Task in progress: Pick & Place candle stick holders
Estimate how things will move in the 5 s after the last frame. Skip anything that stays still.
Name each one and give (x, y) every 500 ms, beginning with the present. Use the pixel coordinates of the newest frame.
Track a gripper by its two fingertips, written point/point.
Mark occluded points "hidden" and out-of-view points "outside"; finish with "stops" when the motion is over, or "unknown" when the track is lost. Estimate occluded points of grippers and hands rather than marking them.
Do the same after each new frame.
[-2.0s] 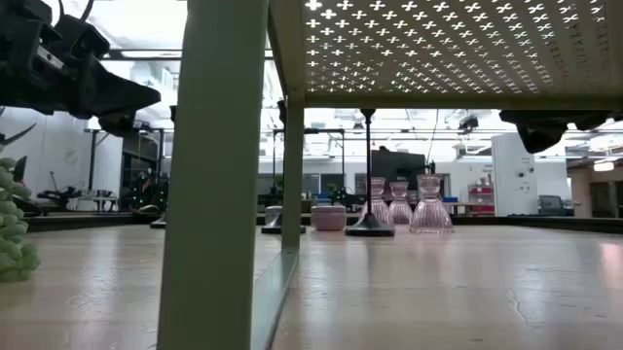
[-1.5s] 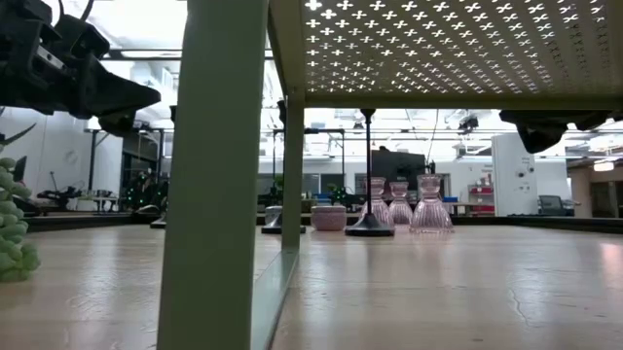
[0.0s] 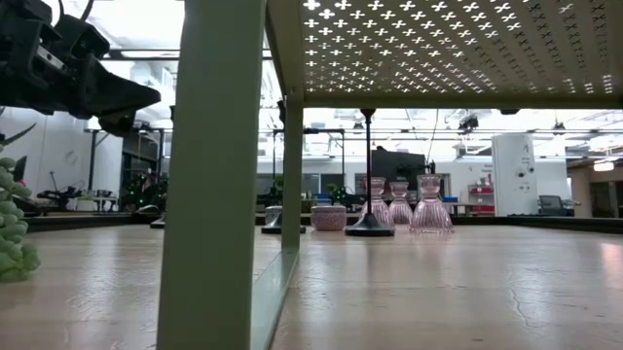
black metal candlestick holder: (369, 167) (369, 167) (369, 167) (368, 167) (366, 166) (368, 167) (370, 167) (370, 167) (383, 148) (404, 115) (425, 82)
right gripper: (467, 71)/(475, 78) (427, 89)/(441, 94) (387, 106)/(407, 111) (360, 112)/(382, 116) (355, 109)/(374, 113) (362, 121)/(377, 124) (359, 122)/(376, 125) (355, 125)/(372, 128) (368, 109)/(383, 111) (392, 78)/(406, 80) (417, 48)/(428, 50)

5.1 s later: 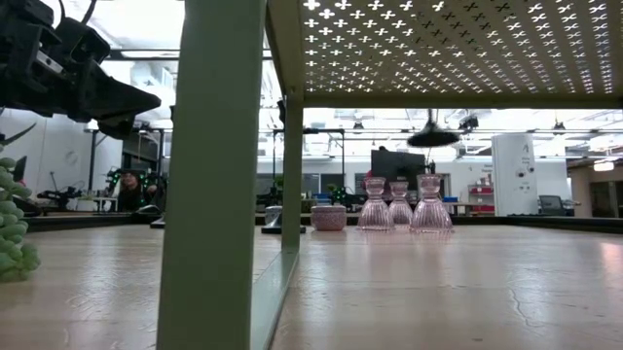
right gripper: (422, 42)/(432, 44) (458, 4)/(469, 6) outside outside outside outside outside outside outside outside outside

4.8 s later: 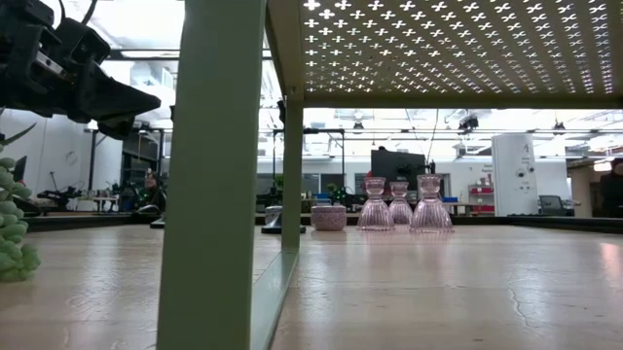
left gripper: (161, 100)/(160, 105) (161, 100)/(160, 105) (161, 100)/(160, 105) (161, 100)/(160, 105) (165, 103)/(164, 108) (167, 63)/(165, 67) (192, 86)/(188, 87) (225, 110)/(209, 111) (259, 135)/(230, 134) (286, 149)/(251, 147) (297, 144)/(267, 143)

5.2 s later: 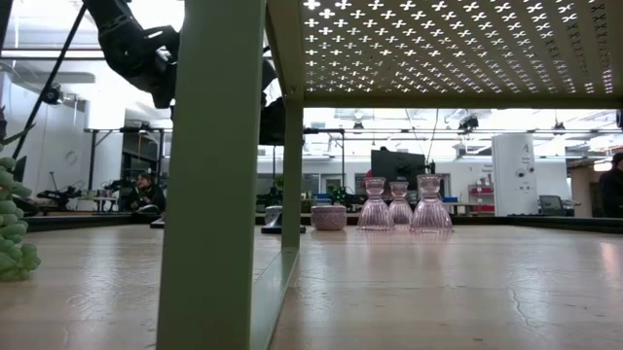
black metal candlestick holder: (284, 169) (284, 169) (280, 167) (310, 112) (344, 53) hidden hidden hidden hidden hidden hidden
left gripper: (298, 139)/(273, 139) (291, 141)/(280, 141) (288, 139)/(278, 139) (314, 86)/(304, 86) (348, 27)/(337, 27) (379, 3)/(367, 3) outside outside outside outside outside

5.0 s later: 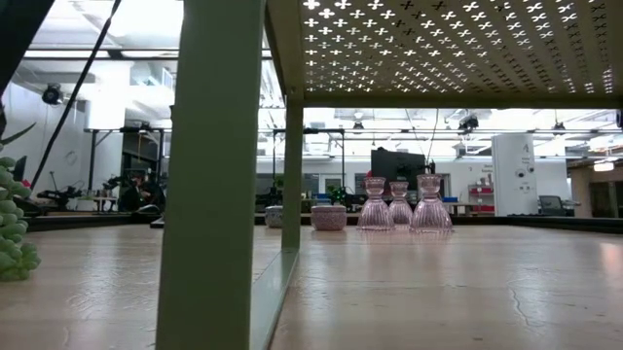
left gripper: outside outside outside outside outside outside outside (206, 0)/(213, 21) (168, 2)/(192, 35) (141, 26)/(167, 53) (128, 25)/(154, 53)

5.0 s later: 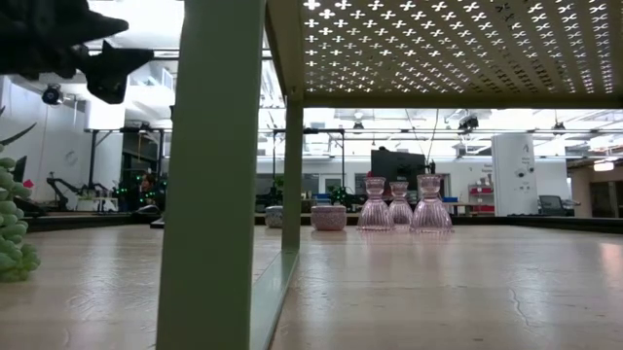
left gripper: (128, 25)/(154, 53) (129, 36)/(153, 64) (129, 47)/(152, 74) (129, 57)/(152, 84) stops

